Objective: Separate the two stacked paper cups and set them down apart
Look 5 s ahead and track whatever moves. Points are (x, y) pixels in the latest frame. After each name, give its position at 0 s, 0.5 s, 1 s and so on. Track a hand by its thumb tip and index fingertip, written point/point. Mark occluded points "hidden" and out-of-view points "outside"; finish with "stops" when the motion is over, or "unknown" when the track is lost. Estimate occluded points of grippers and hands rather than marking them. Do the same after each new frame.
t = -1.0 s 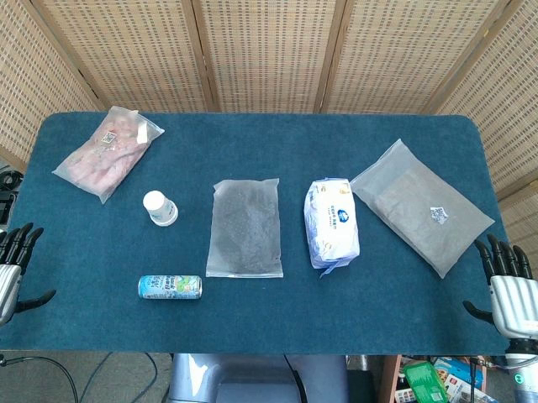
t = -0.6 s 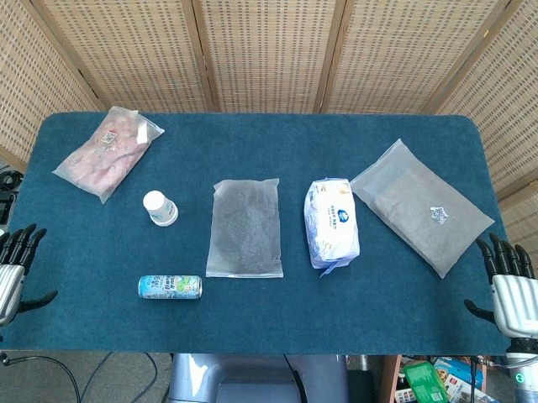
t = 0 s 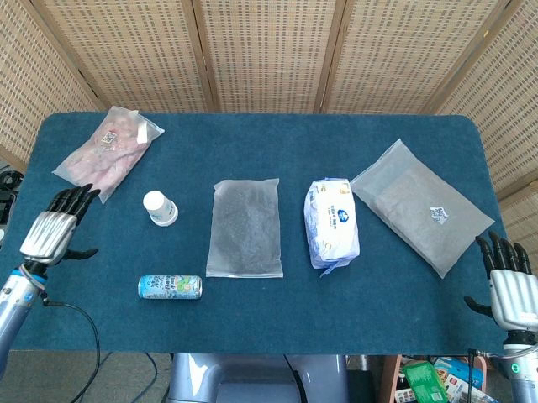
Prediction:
white paper cup with blue print: (160, 208) (160, 208) (160, 208) (159, 207) (163, 200) (194, 197) (238, 206) (275, 213) (286, 211) stops
white paper cup with green print: (161, 211) (161, 211) (161, 211) (161, 209) (167, 202) (202, 199) (248, 208) (284, 216) (295, 215) stops
left robot hand: (97, 250)/(99, 191) (138, 226)/(149, 174) (154, 217)/(164, 182) (154, 216)/(158, 188) (157, 210)/(157, 182) (185, 207)/(182, 179) (227, 214)/(227, 186) (264, 219)/(266, 191) (276, 217)/(276, 189) stops
right robot hand: (465, 297)/(477, 238) (467, 296)/(478, 237) (467, 296)/(478, 237) (467, 296)/(479, 237) (463, 295)/(474, 236) (450, 283)/(454, 224) (423, 247)/(418, 197) (381, 217)/(371, 182) (341, 219)/(330, 193) (316, 226)/(304, 206) (308, 222)/(297, 207)

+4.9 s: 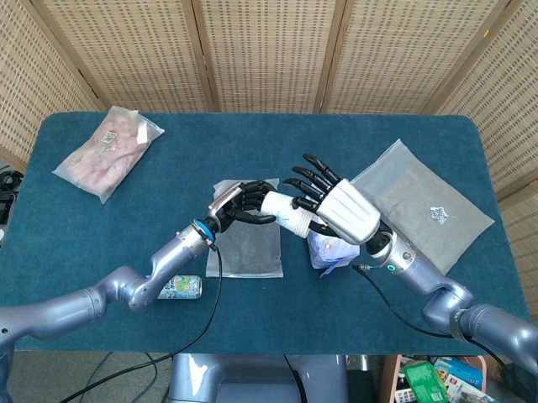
white paper cup with blue print: (285, 212) (283, 211) (283, 212) (284, 212) (283, 212) (264, 205) (217, 191) (166, 199) (154, 219) (156, 223) (156, 223)
white paper cup with green print: (294, 216) (292, 214) (293, 215) (293, 216) (293, 216) (302, 217) (317, 226) (317, 244) (303, 257) (293, 228) (295, 227)
left robot hand: (276, 218)/(276, 190) (273, 218)/(274, 190) (274, 219)/(275, 191) (276, 220)/(276, 192) (276, 221)/(276, 193) (256, 212)/(255, 186) (208, 198)/(206, 173) (157, 206)/(160, 177) (140, 226)/(150, 184) (123, 224)/(121, 165) (73, 246)/(50, 183)
right robot hand: (308, 223)/(294, 206) (308, 220)/(303, 209) (308, 221)/(301, 209) (308, 221)/(299, 211) (308, 222)/(299, 212) (322, 223)/(312, 213) (337, 230)/(327, 221) (331, 247)/(319, 238) (309, 254)/(290, 244) (347, 238)/(312, 196) (427, 277)/(430, 217)

